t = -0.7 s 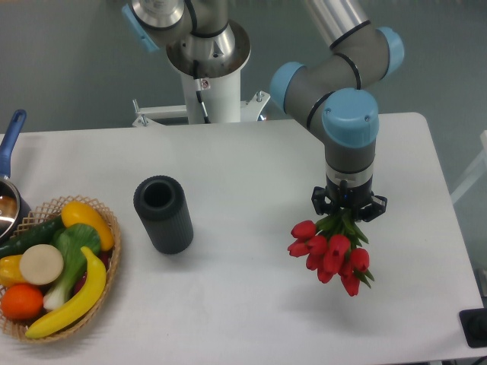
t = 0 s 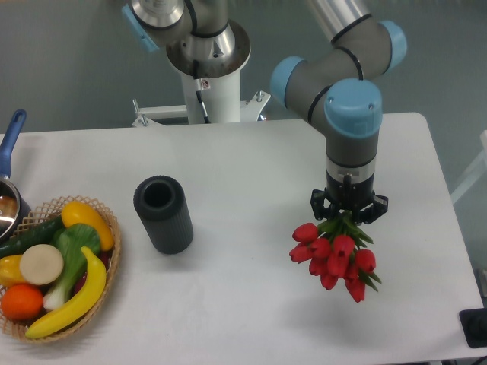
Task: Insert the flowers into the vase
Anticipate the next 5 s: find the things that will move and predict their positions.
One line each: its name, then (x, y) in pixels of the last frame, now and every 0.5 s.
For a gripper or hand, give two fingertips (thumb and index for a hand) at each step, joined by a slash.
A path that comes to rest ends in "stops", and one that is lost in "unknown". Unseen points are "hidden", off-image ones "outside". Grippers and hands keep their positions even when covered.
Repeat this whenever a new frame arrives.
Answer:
red tulip bouquet: (339, 245) (307, 242) (274, 238) (222, 183) (169, 123) (146, 107) (147, 126) (148, 144) (146, 162) (147, 175) (149, 179)
gripper: (348, 226)/(348, 226) (338, 242)/(338, 242) (277, 255)/(277, 254) (216, 206)/(213, 203) (150, 149)/(147, 146) (136, 147)/(131, 141) (142, 163)/(137, 158) (143, 179)/(137, 172) (144, 190)/(137, 181) (160, 202)/(135, 171) (170, 203)/(141, 168)

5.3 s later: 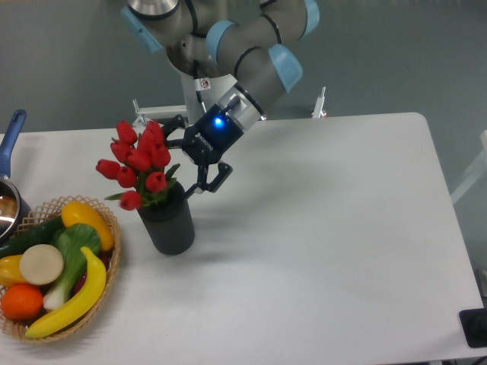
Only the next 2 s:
human hand: outside outside outside (119, 339)/(150, 329) (143, 253)/(199, 235)
gripper: (184, 197)/(153, 164) (219, 187)/(184, 160) (263, 182)/(224, 161) (336, 200)/(294, 185) (356, 195)/(314, 185)

